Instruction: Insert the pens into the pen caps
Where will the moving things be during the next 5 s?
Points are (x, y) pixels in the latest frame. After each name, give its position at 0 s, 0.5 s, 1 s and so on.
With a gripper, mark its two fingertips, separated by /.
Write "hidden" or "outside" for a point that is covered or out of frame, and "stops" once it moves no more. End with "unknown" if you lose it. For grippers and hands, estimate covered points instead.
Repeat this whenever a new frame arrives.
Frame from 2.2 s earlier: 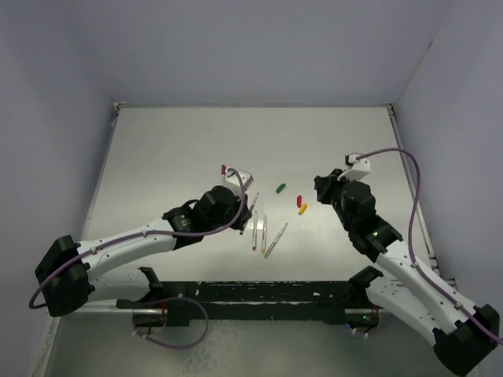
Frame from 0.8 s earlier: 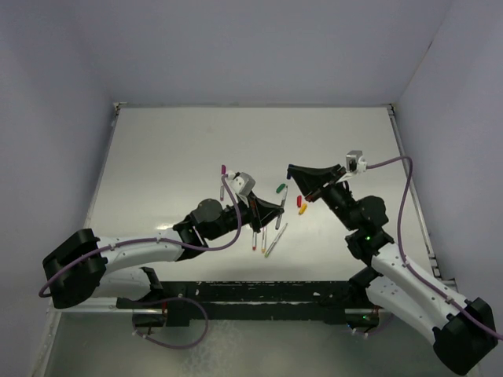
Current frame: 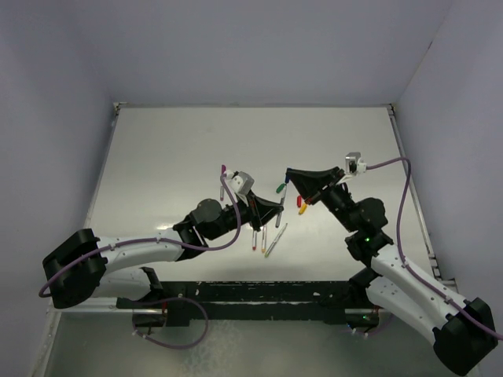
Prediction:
white pen with blue tip: (281, 206) (281, 206) (281, 205) (278, 205) (275, 203) (272, 200) (260, 204) (246, 193) (235, 186) (232, 184) (232, 182)
blue pen cap: (287, 176) (286, 181) (281, 185) (280, 186) (278, 185) (274, 182) (264, 186) hidden hidden hidden hidden
robot's left gripper: (282, 206)/(282, 206) (282, 206)/(282, 206) (282, 203)/(282, 203) (280, 203)/(280, 203) (276, 201)/(276, 201) (274, 199)/(274, 199) (262, 202)/(262, 202) (245, 182)/(245, 182) (233, 187)/(233, 187) (231, 183)/(232, 183) (229, 182)/(233, 182)
robot's right gripper: (289, 170)/(289, 170) (288, 175)/(288, 175) (281, 181)/(282, 180) (280, 185)/(280, 184) (277, 186)/(277, 186) (275, 183)/(276, 183) (269, 168)/(285, 162) (287, 172)/(313, 169) (294, 185)/(321, 184) stops

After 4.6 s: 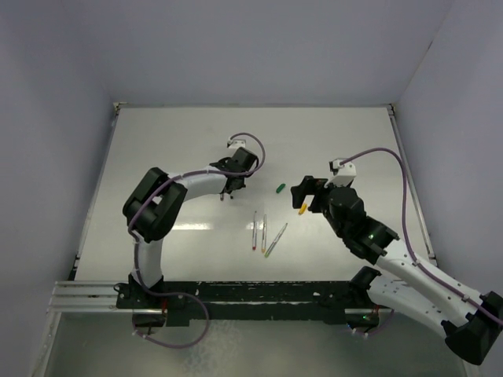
robot's left gripper: (231, 181)/(234, 182) (229, 182)/(233, 182) (233, 166)/(239, 166) (242, 207)/(248, 209) (247, 225)/(257, 229) (249, 226)/(260, 230) (246, 228)/(257, 232) (246, 230)/(257, 234) (241, 228)/(251, 232) (242, 230)/(250, 233) (244, 233)/(250, 235)
robot's right gripper: (293, 187)/(320, 187) (291, 187)/(318, 187) (292, 187)/(319, 188) (303, 185)/(331, 189) (307, 185)/(334, 190) (307, 189)/(334, 194) (306, 189)/(333, 194) (306, 191)/(332, 195) (306, 190)/(332, 196) (308, 192)/(334, 198) (311, 190)/(338, 197)

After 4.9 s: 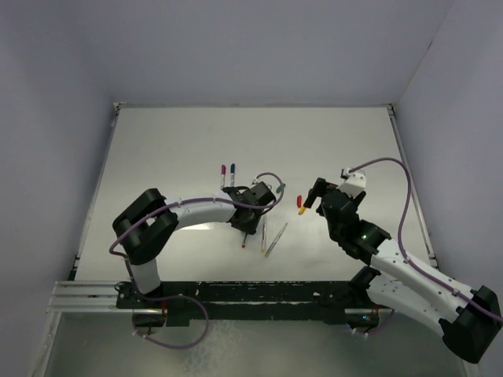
white pen with red tip: (248, 229) (251, 229) (249, 232) (243, 236) (238, 235) (237, 235) (237, 235) (237, 235) (243, 227) (271, 212) (290, 204)
red pen cap: (299, 201) (299, 201) (299, 201) (299, 201) (299, 201) (299, 201) (299, 201) (297, 200) hidden (304, 177) (304, 177)
robot's left gripper: (244, 232)/(250, 235) (250, 235)/(250, 235) (250, 234)/(250, 234) (238, 239)/(238, 239) (238, 234)/(238, 234) (238, 234)/(238, 234) (238, 234)/(238, 234) (239, 234)/(239, 234) (244, 228)/(244, 228) (274, 214)/(274, 214) (291, 206)/(291, 206)
robot's right gripper: (311, 190)/(338, 197) (314, 189)/(341, 198) (312, 189)/(335, 194) (305, 195)/(321, 197) (297, 193)/(309, 194) (295, 197)/(305, 198) (294, 198)/(303, 198) (298, 197)/(298, 197) (300, 189)/(300, 189) (305, 174)/(306, 174) (305, 174)/(306, 174)

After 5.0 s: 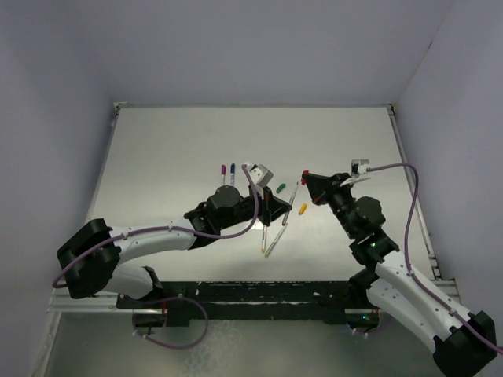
white pen with red tip: (291, 203) (292, 203) (292, 204) (292, 203) (292, 203) (290, 203) (288, 203) (284, 206) (280, 206) (277, 205) (270, 195)
red pen cap: (304, 177) (304, 171) (301, 171) (300, 173) (299, 174) (295, 180) (290, 185) (285, 188) (280, 188) (278, 188) (270, 179)
robot's left gripper: (291, 206)/(291, 206) (292, 206)/(292, 206) (292, 206)/(292, 206) (292, 205)/(292, 205) (292, 205)/(292, 205) (291, 204)/(291, 204) (287, 205)/(287, 205) (285, 205)/(285, 205) (281, 204)/(281, 204) (277, 203)/(277, 203) (275, 201)/(275, 201)
robot's right gripper: (306, 173)/(306, 173) (306, 167)/(306, 167) (303, 168)/(303, 167) (302, 169)/(302, 168) (301, 171)/(301, 170) (296, 178)/(296, 178) (288, 184)/(288, 184) (284, 187)/(284, 187) (277, 189)/(278, 189) stops

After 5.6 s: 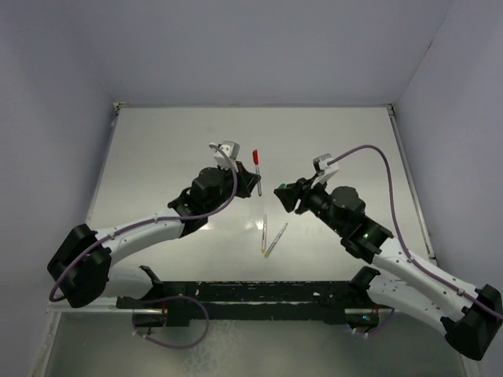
white pen with red tip: (258, 174) (252, 176) (242, 181) stops
red pen cap: (255, 157) (256, 156) hidden hidden hidden hidden (242, 167) stops
robot's left gripper: (259, 176)/(259, 176) (251, 178)/(251, 178) (243, 180)/(243, 180) (241, 181)/(244, 182) (240, 181)/(248, 181) (239, 167)/(249, 168) (249, 206)/(260, 210) (255, 228)/(267, 234) (256, 229)/(269, 235) (253, 232)/(264, 237) (251, 234)/(259, 238)
robot's right gripper: (276, 189)/(287, 185) (294, 188)/(309, 186) (296, 191)/(311, 190) (294, 192)/(310, 191) (292, 191)/(308, 190) (293, 192)/(308, 191) (302, 192)/(330, 197) (306, 194)/(334, 200) (314, 196)/(342, 205) stops

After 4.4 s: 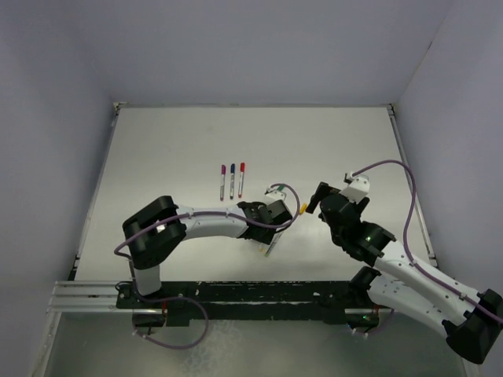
white pen with yellow tip: (266, 233) (262, 232) (260, 232) (261, 231) (264, 229) (255, 234) (244, 240) stops
robot's left gripper: (253, 231)/(265, 236) (252, 234)/(260, 238) (253, 233)/(261, 237) (256, 234)/(259, 236) (261, 235)/(261, 235) (252, 239)/(252, 239) (242, 241)/(242, 241) stops
robot's right gripper: (314, 196)/(341, 205) (314, 196)/(341, 206) (314, 197)/(341, 206) (318, 193)/(345, 203) (317, 194)/(342, 202) (313, 206)/(329, 210) (300, 202)/(314, 206) (297, 205)/(309, 208) (297, 206)/(308, 208) (301, 207)/(302, 207) (300, 207)/(300, 207)

